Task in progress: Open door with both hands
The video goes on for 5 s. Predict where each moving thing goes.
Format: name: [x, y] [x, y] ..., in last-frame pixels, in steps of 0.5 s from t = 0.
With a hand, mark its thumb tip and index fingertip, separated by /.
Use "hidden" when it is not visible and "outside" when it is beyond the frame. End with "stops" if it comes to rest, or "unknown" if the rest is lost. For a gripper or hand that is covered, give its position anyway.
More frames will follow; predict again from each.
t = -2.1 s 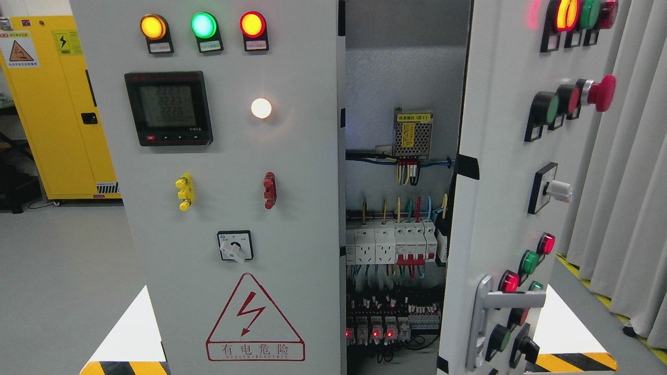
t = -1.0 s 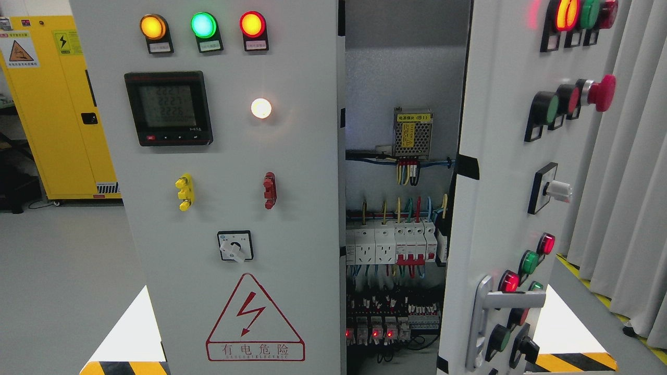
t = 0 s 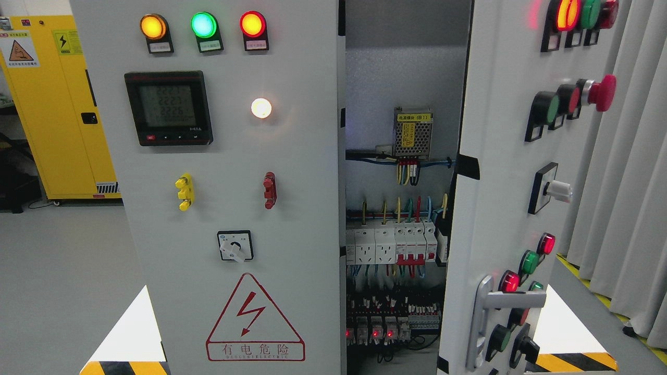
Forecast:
grey cabinet door with push buttons and handle: [521, 177] [521, 177] [521, 177] [521, 177] [521, 177] [521, 177] [521, 177] [534, 177] [557, 179] [578, 182] [598, 185]
left robot hand: outside outside outside [188, 267]/[296, 283] [244, 202]/[351, 230] [309, 159]/[407, 195] [373, 155]/[455, 194] [417, 153]/[490, 194] [451, 149]/[527, 192] [475, 140]/[553, 187] [501, 145]/[585, 193]

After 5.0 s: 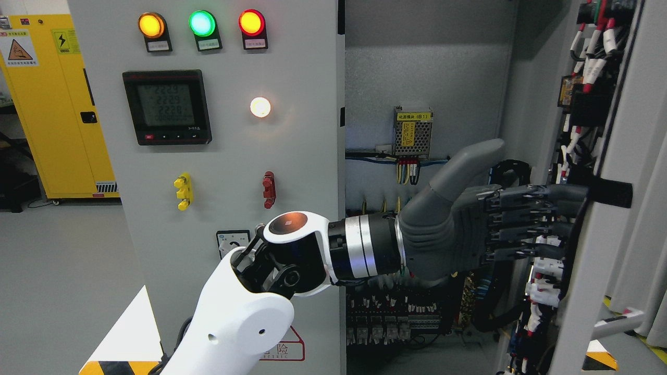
grey cabinet door with push buttons and handle: [598, 185] [605, 190] [611, 195] [614, 200] stops
left robot hand: [501, 145]/[586, 193] [561, 152]/[631, 200] [624, 156]/[666, 203] [666, 144]/[666, 197] [666, 145]/[666, 203] [666, 154]/[666, 212] [666, 163]/[666, 218] [576, 216]/[614, 253] [484, 318]/[541, 333] outside outside

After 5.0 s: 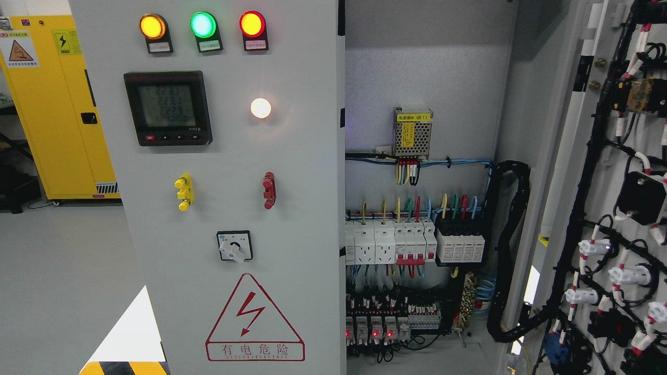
right robot hand: outside outside outside outside outside outside outside outside [433, 355]/[407, 307] [413, 270]/[390, 232] [399, 214]/[380, 190]

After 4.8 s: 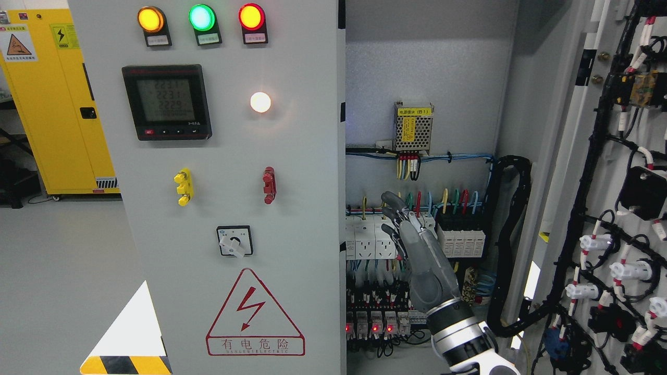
grey cabinet door with meter and warning sign: [227, 177] [227, 177] [227, 177] [227, 177] [227, 177] [227, 177] [227, 177] [227, 177] [226, 177] [225, 177] [196, 177]
right robot hand: [404, 224]/[385, 196] [391, 198]/[372, 180] [389, 183]/[367, 173] [382, 178]/[353, 171] [382, 171]/[345, 168] [380, 163]/[338, 160] [378, 163]/[334, 161] [377, 164]/[332, 162] [376, 164]/[330, 162] [375, 164]/[329, 163] [376, 168]/[327, 166]

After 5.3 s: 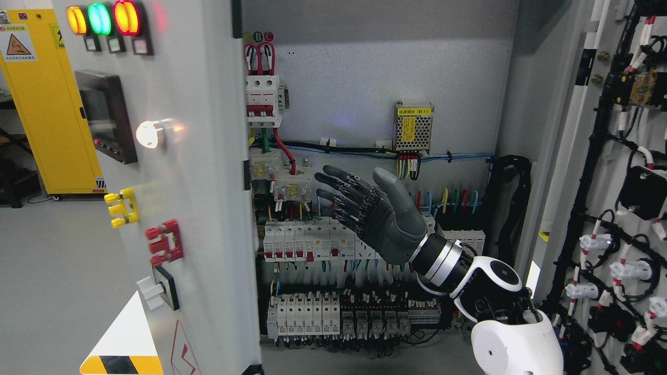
grey cabinet door with meter and warning sign: [173, 177] [67, 206] [65, 207] stops
right robot hand: [377, 171]/[325, 169] [369, 207]/[309, 204] [317, 277]/[253, 275] [266, 348]/[198, 346] outside outside outside outside [206, 368]/[167, 374] [285, 366]/[249, 374] outside

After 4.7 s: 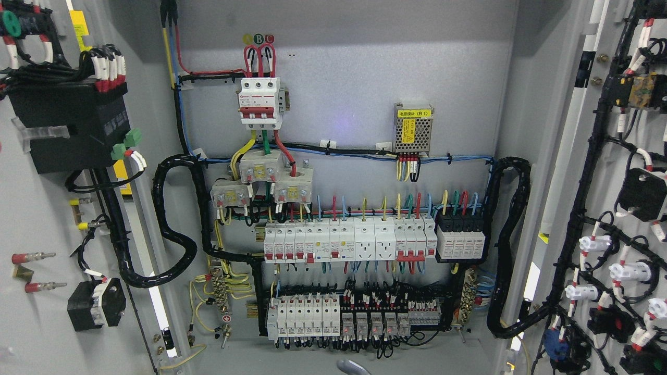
grey cabinet door with meter and warning sign: [61, 208] [61, 208] [61, 208] [61, 208] [61, 209] [60, 210] [58, 212] [56, 213] [54, 215] stops
right robot hand: [340, 365]/[307, 374] outside outside outside outside outside outside [594, 355]/[566, 323] [608, 354]/[570, 325] [631, 351]/[591, 338] [637, 361]/[608, 351]

